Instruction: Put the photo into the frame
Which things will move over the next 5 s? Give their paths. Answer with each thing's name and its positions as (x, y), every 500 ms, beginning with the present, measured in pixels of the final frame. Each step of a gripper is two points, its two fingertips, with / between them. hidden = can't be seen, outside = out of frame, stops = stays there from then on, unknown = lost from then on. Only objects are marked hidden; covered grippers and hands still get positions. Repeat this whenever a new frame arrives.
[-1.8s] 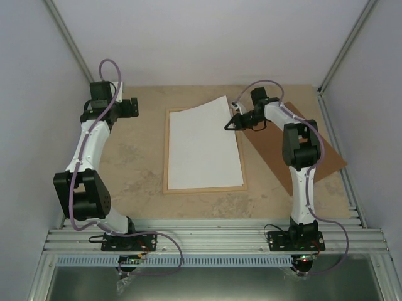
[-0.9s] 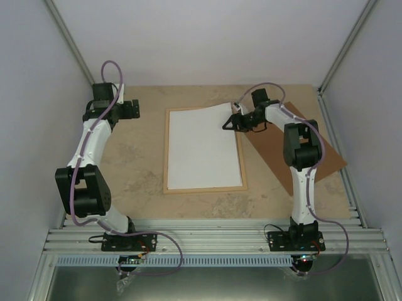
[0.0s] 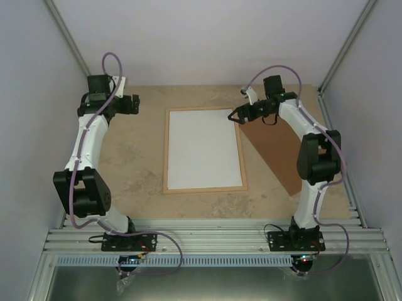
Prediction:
white photo sheet: (203, 149) (203, 149) (203, 149) (203, 149) (203, 149) (203, 149) (185, 143) stops
wooden picture frame: (204, 149) (204, 149) (204, 149) (204, 149) (204, 149) (204, 149) (185, 143) stops
brown backing board: (291, 147) (291, 147) (291, 147) (291, 147) (291, 147) (291, 147) (290, 148) (278, 157) (276, 159) stops
robot's left gripper: (116, 99)/(139, 101) (143, 106)/(163, 115) (157, 114)/(175, 124) (197, 117)/(212, 128) (243, 137)/(253, 154) (238, 140)/(247, 157) (215, 135)/(226, 150) (215, 131)/(232, 138) (229, 147)/(247, 148) (235, 141)/(252, 141) (228, 144)/(245, 142)
robot's right gripper: (229, 118)/(240, 112) (230, 126)/(238, 119) (217, 137)/(225, 132) (246, 125)/(255, 121) (301, 123)/(315, 122) (305, 127)/(320, 127) (301, 130)/(315, 131) (293, 140)/(305, 143) (296, 147)/(307, 150) (299, 154)/(309, 157) (299, 157)/(310, 161)

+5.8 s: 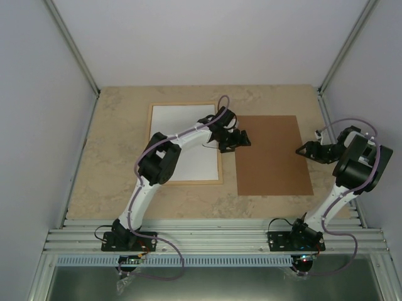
brown backing board: (271, 155) (271, 149) (252, 147) (239, 148) (240, 146) (242, 136) (246, 111) (253, 82) (247, 79) (233, 97) (221, 114)
robot's left gripper: (235, 151)/(251, 145) (236, 147)/(250, 142) (227, 124)/(238, 119) (196, 140)/(210, 135) (201, 147)/(213, 142) (213, 142)/(218, 139) (227, 109)/(227, 109) (224, 86)/(224, 86) (210, 84)/(211, 82) (138, 98)/(149, 93) (141, 120)/(147, 117)
robot's right gripper: (296, 153)/(305, 158) (296, 152)/(304, 157) (278, 149)/(285, 151) (270, 150)/(276, 153) (270, 149)/(274, 153) (268, 148)/(271, 153) (287, 126)/(291, 131) (281, 97)/(280, 95) (273, 89)/(273, 89) (260, 101)/(260, 102) (243, 116)/(243, 116)

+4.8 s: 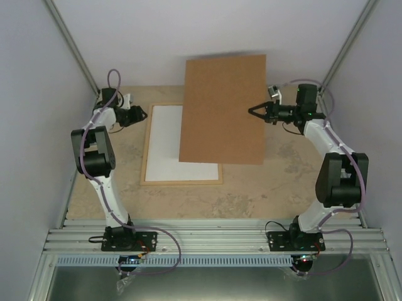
white photo sheet: (183, 143) (183, 143) (183, 143) (183, 143) (183, 143) (183, 143) (183, 143) (184, 142) (185, 141) (188, 140) (192, 139)
wooden picture frame: (183, 143) (183, 143) (183, 144) (183, 144) (183, 144) (183, 144) (183, 144) (184, 142) (185, 141) (189, 140) (193, 140)
brown backing board: (224, 110) (216, 124) (203, 138) (196, 138) (189, 139) (188, 138) (186, 139) (185, 139) (185, 138) (188, 138) (192, 137)
robot's left gripper: (137, 119)/(146, 116) (147, 125)/(149, 123) (144, 122)/(148, 120) (143, 129)/(147, 127) (145, 130)/(148, 129) (146, 130)/(149, 129) (149, 130)/(151, 129) (149, 130)/(152, 128) (149, 129)/(155, 126) (152, 129)/(159, 125) (155, 129)/(161, 126)
robot's right gripper: (249, 111)/(249, 111) (239, 122)/(239, 122) (223, 132)/(224, 132) (212, 130)/(212, 131) (209, 133)/(209, 133) (207, 130)/(208, 131) (208, 134)/(208, 134) (204, 133)/(205, 134) (204, 132)/(205, 133) (197, 129)/(213, 135) (200, 128)/(217, 134)

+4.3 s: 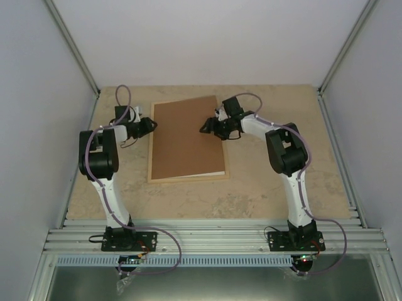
wooden picture frame: (188, 140) (191, 140) (194, 140) (194, 140) (194, 140) (194, 140) (199, 141) (208, 147) (211, 150) stops
brown backing board: (187, 138) (191, 137) (193, 138) (194, 139) (194, 140) (194, 140) (199, 141) (208, 147) (211, 150) stops
robot's left gripper: (151, 129)/(157, 125) (154, 129)/(161, 126) (155, 130)/(161, 126) (156, 130)/(162, 126) (156, 130)/(162, 127) (156, 131)/(164, 129) (159, 133)/(166, 134) (172, 134)/(177, 136) (167, 128)/(184, 134) (153, 146)/(172, 146) (152, 155)/(171, 156)
robot's right gripper: (200, 131)/(211, 137) (200, 128)/(216, 134) (202, 128)/(218, 134) (209, 127)/(225, 133) (211, 128)/(227, 135) (209, 119)/(222, 119) (220, 136)/(228, 126) (225, 141)/(230, 128) (220, 147)/(224, 134) (203, 157)/(206, 142) (199, 166)/(202, 151)

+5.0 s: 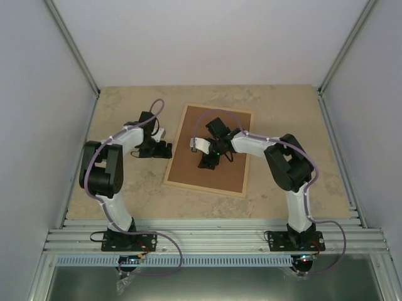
wooden picture frame: (211, 150) (211, 150) (211, 150) (211, 150) (211, 150) (211, 150) (211, 150) (210, 151) (205, 160) stops
brown backing board: (211, 150) (211, 150) (211, 150) (211, 150) (211, 150) (211, 150) (211, 150) (210, 151) (205, 159) stops
robot's left gripper: (153, 156)/(172, 156) (153, 156)/(172, 158) (155, 156)/(174, 159) (155, 157)/(173, 160) (155, 158)/(173, 160) (155, 158)/(174, 161) (163, 143)/(180, 145) (167, 146)/(177, 147) (161, 162)/(170, 164) (158, 126)/(171, 126) (161, 118)/(173, 117)
robot's right gripper: (199, 167)/(202, 151) (199, 168)/(202, 152) (199, 168)/(203, 152) (200, 167)/(203, 152) (200, 167)/(203, 152) (200, 167)/(203, 152) (200, 167)/(203, 152) (200, 168)/(202, 153) (202, 179)/(201, 167) (199, 134)/(204, 123) (199, 137)/(205, 129)

